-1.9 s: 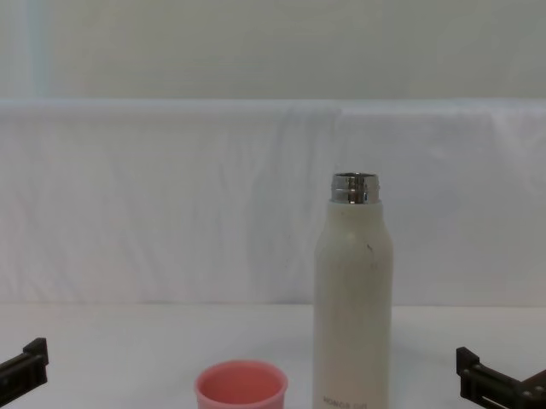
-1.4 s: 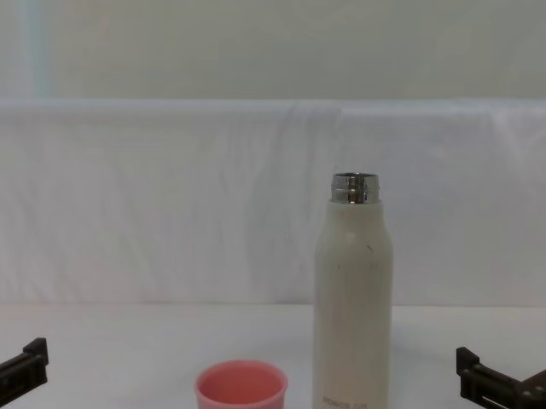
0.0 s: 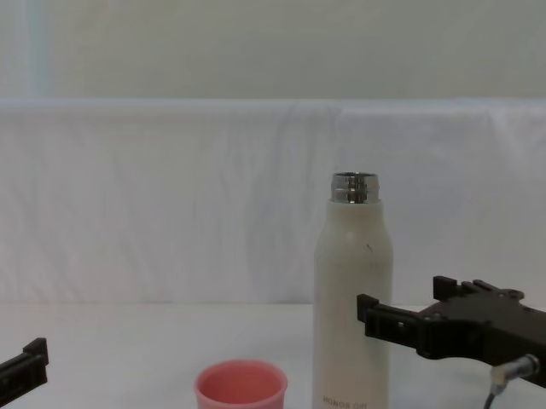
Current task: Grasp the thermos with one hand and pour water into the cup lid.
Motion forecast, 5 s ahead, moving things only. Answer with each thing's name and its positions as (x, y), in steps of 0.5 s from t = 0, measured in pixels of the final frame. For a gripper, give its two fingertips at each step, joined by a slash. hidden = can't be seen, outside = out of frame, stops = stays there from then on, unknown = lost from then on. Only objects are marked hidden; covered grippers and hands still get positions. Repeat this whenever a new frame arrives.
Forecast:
white thermos bottle: (353, 305) (353, 305) (353, 305) (353, 305) (353, 305) (353, 305) (353, 305) (353, 305) (356, 304) (367, 296) (378, 290)
robot's right gripper: (359, 297)/(431, 283) (345, 299)/(415, 285) (338, 293)/(408, 278) (332, 285)/(401, 271) (326, 284)/(394, 272) (317, 280)/(383, 268) (312, 272)/(377, 261) (312, 270)/(375, 260) (312, 270)/(375, 260) (325, 259)/(390, 241) (344, 252)/(407, 213)

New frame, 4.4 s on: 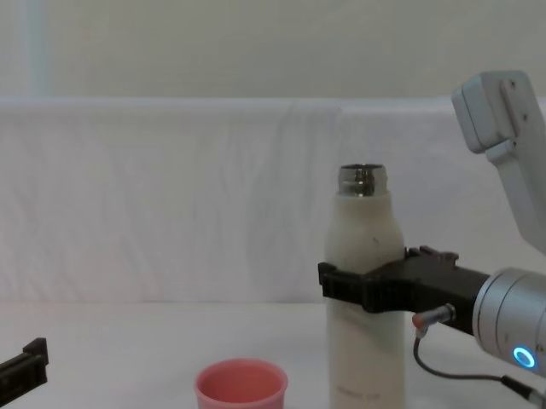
white thermos bottle: (365, 297) (376, 291) (386, 285) (390, 290) (389, 302) (387, 314) (383, 320) (380, 322) (378, 323) (376, 324) (373, 323)
robot's right gripper: (321, 264)/(385, 249) (341, 249)/(405, 216) (345, 273)/(400, 217) (328, 310)/(369, 235) (342, 330)/(371, 247) (349, 345)/(370, 260) (341, 354)/(357, 268) (344, 360)/(353, 272) (345, 361)/(351, 274) (343, 362)/(345, 275) (342, 361)/(342, 274)

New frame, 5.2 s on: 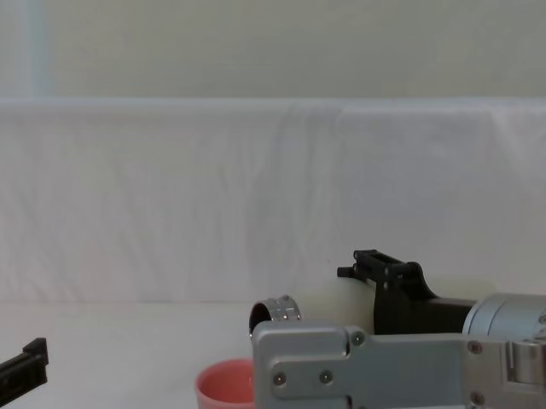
white thermos bottle: (373, 322) (373, 322) (373, 321) (373, 321) (373, 321) (373, 321) (373, 321) (373, 321) (375, 309) (400, 260) (430, 253)
robot's right gripper: (342, 359)/(341, 273) (341, 356)/(339, 270) (342, 358)/(340, 273) (342, 360)/(339, 274) (344, 359)/(340, 274) (345, 360)/(340, 274) (344, 360)/(339, 274) (344, 359)/(339, 274) (344, 344)/(346, 258) (361, 290)/(382, 204) (380, 263)/(424, 189)

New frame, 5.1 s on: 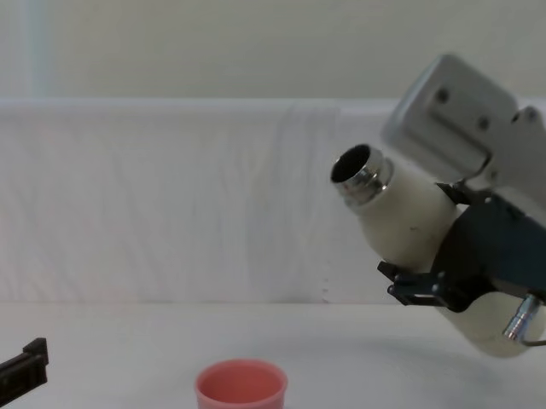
white thermos bottle: (438, 251) (432, 267) (408, 274) (379, 279) (350, 284) (346, 293) (342, 301) stops
robot's right gripper: (382, 261)/(433, 193) (376, 254)/(440, 212) (362, 245)/(426, 222) (331, 245)/(393, 233) (308, 248)/(370, 237) (301, 260)/(363, 249) (299, 268)/(362, 257) (298, 274)/(360, 262) (296, 275)/(361, 263) (297, 276)/(362, 263) (301, 276)/(366, 263)

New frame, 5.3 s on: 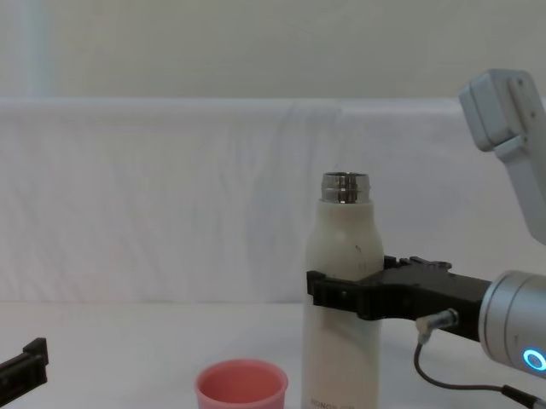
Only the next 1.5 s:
robot's right gripper: (309, 275)/(375, 262) (322, 271)/(390, 258) (363, 317)/(434, 298) (347, 361)/(418, 342)

